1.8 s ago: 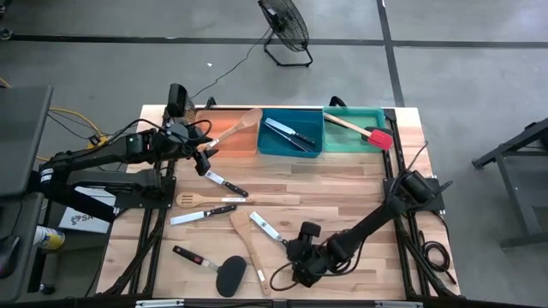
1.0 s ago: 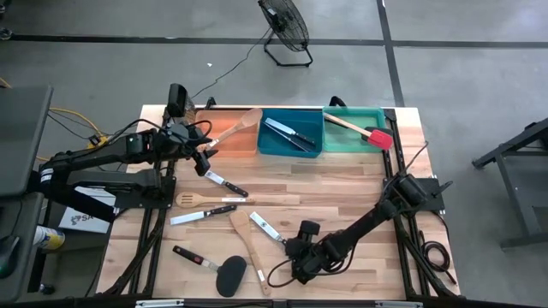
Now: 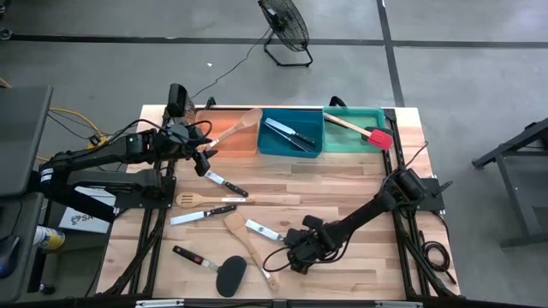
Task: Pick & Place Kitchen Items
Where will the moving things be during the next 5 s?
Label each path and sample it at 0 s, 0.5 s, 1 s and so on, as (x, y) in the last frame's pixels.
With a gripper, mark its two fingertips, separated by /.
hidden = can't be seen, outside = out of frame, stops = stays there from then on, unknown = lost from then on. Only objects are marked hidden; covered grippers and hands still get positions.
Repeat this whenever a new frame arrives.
black-handled steel knife: (274, 236) (280, 226) (286, 197) (287, 167) (286, 151) (285, 144) (287, 140) (288, 136) stops
robot's right gripper: (298, 246)/(299, 242) (299, 239)/(300, 235) (303, 211)/(305, 207) (298, 182)/(302, 179) (300, 165)/(303, 162) (303, 158)/(305, 154) (307, 152)/(309, 148) (305, 146)/(307, 143) (304, 143)/(306, 139) stops

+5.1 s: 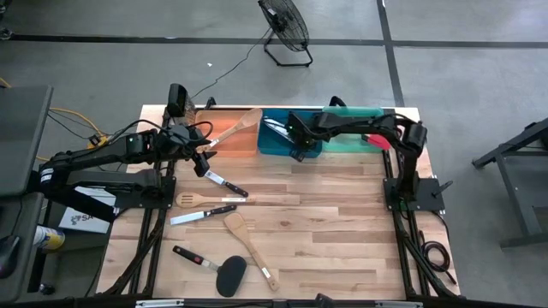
robot's left gripper: (210, 140)/(216, 150) (210, 140)/(216, 150) (210, 141)/(215, 151) (210, 142)/(215, 151) (209, 144)/(214, 153) (209, 150)/(213, 160) (206, 154)/(211, 164) (206, 158)/(210, 168) (204, 183)/(204, 193) (201, 211)/(197, 223) (195, 235)/(190, 247)
robot's right gripper: (300, 143)/(302, 140) (301, 143)/(303, 140) (300, 144)/(305, 137) (299, 138)/(306, 130) (301, 138)/(308, 130) (301, 161)/(306, 151) (299, 183)/(302, 171) (296, 197)/(298, 186) (297, 201)/(298, 190) stops

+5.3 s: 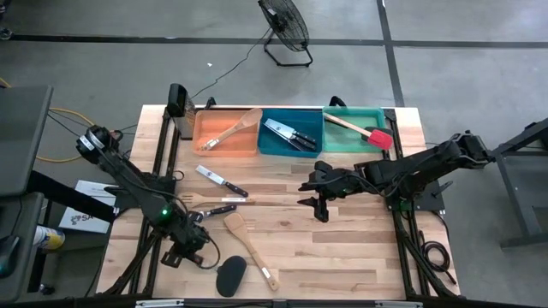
wide black turner: (213, 268) (213, 268) (213, 268) (213, 268) (213, 268) (216, 266) (225, 238) (245, 211) (255, 185) (260, 169) (276, 163)
robot's left gripper: (194, 243)/(188, 255) (196, 249)/(190, 260) (195, 250)/(188, 261) (194, 249)/(188, 260) (192, 253)/(189, 259) (195, 254)/(192, 260) (210, 230)/(209, 236) (230, 203)/(230, 209) (235, 181)/(235, 187) (238, 168)/(239, 173) (251, 161)/(252, 167)
robot's right gripper: (297, 202)/(298, 191) (298, 204)/(299, 194) (298, 206)/(299, 195) (298, 206)/(299, 195) (298, 206)/(299, 195) (298, 206)/(299, 195) (299, 206)/(299, 195) (301, 204)/(302, 193) (305, 197)/(308, 186) (306, 198)/(308, 186) (300, 199)/(301, 185)

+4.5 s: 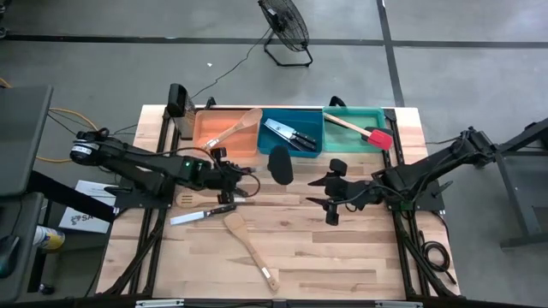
wide black turner: (259, 169) (275, 164) (287, 159) (297, 154) (300, 163) (298, 160) (292, 144) (291, 137) (296, 146) stops
robot's left gripper: (237, 169)/(238, 174) (250, 161)/(250, 167) (261, 145)/(262, 151) (277, 153)/(277, 160) (281, 160)/(280, 167) (280, 157)/(279, 164) (263, 130)/(264, 136) (262, 129)/(263, 135) (266, 137)/(266, 143) stops
robot's right gripper: (306, 198)/(308, 186) (301, 200)/(301, 186) (303, 205)/(304, 192) (301, 187)/(305, 175) (294, 174)/(298, 162) (293, 172)/(298, 159) (314, 175)/(320, 163) (313, 178)/(319, 165) (292, 172)/(296, 160) (292, 162)/(295, 151) (294, 152)/(296, 141)

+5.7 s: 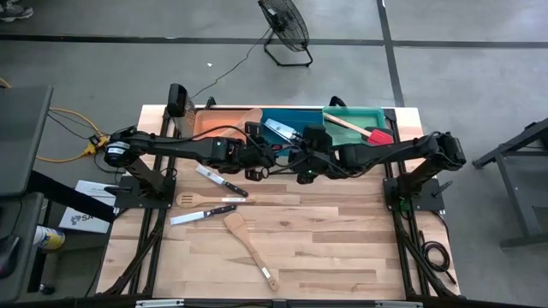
wide black turner: (295, 146) (295, 147) (301, 145) (316, 138) (347, 125) (356, 124) (357, 123) (360, 121) (360, 124) stops
robot's left gripper: (267, 141)/(267, 147) (267, 141)/(267, 147) (267, 139)/(267, 148) (254, 136)/(254, 145) (243, 148)/(244, 157) (240, 158)/(243, 167) (242, 164)/(244, 173) stops
robot's right gripper: (294, 147)/(294, 144) (293, 149)/(294, 146) (295, 151)/(295, 148) (317, 145)/(318, 142) (348, 136)/(350, 133) (361, 135)/(362, 133) (358, 133)/(359, 131) (354, 133)/(356, 130) (357, 137)/(358, 135) (354, 135)/(356, 131) (358, 131)/(361, 126)

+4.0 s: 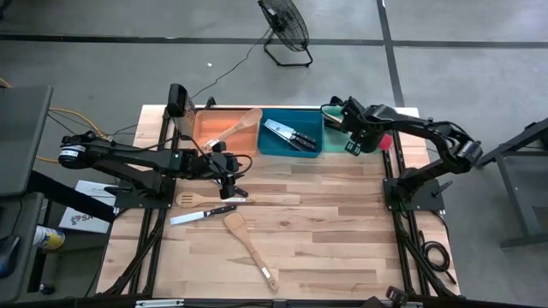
robot's left gripper: (242, 164)/(244, 174) (242, 164)/(244, 174) (242, 164)/(244, 174) (242, 165)/(244, 174) (242, 165)/(244, 174) (241, 165)/(243, 174) (240, 169)/(242, 178) (242, 192)/(239, 201) (249, 210)/(243, 218) (250, 225)/(243, 233) (250, 226)/(244, 233)
robot's right gripper: (357, 137)/(358, 135) (354, 135)/(356, 131) (358, 131)/(361, 126) (352, 128)/(356, 120) (347, 128)/(351, 120) (341, 128)/(346, 121) (332, 138)/(338, 131) (324, 160)/(328, 152) (321, 175)/(325, 167) (320, 185)/(324, 176) (319, 186)/(322, 178)

